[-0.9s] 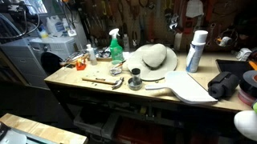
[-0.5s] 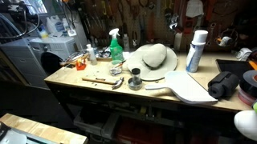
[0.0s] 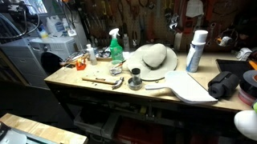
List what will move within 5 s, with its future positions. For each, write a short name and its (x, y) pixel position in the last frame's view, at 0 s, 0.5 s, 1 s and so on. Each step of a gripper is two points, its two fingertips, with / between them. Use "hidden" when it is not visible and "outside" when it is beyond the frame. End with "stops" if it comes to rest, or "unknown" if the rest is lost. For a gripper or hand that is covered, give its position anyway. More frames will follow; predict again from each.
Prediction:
gripper: (41, 31)/(28, 30) (43, 27)/(30, 25) (55, 8)/(44, 8) (63, 23)/(52, 24) (70, 49)/(62, 47) (66, 55)/(56, 52) (69, 62)/(57, 61) (67, 62)/(55, 62) (75, 59)/(65, 58) (82, 59)/(71, 59) (84, 62)/(74, 62)

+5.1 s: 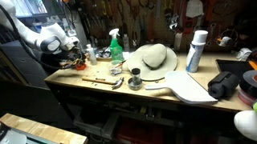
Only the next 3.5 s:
orange plastic holder: (81, 65) (82, 65) (82, 60) (89, 48) (105, 51) (113, 54) (114, 61) (114, 63)
gripper: (84, 62)/(75, 62) (87, 62)/(80, 63) (87, 56)/(80, 57) (94, 45)/(87, 46) (111, 47)/(105, 49) (119, 51)/(114, 54) (120, 53)/(113, 57) (113, 45)/(103, 50)

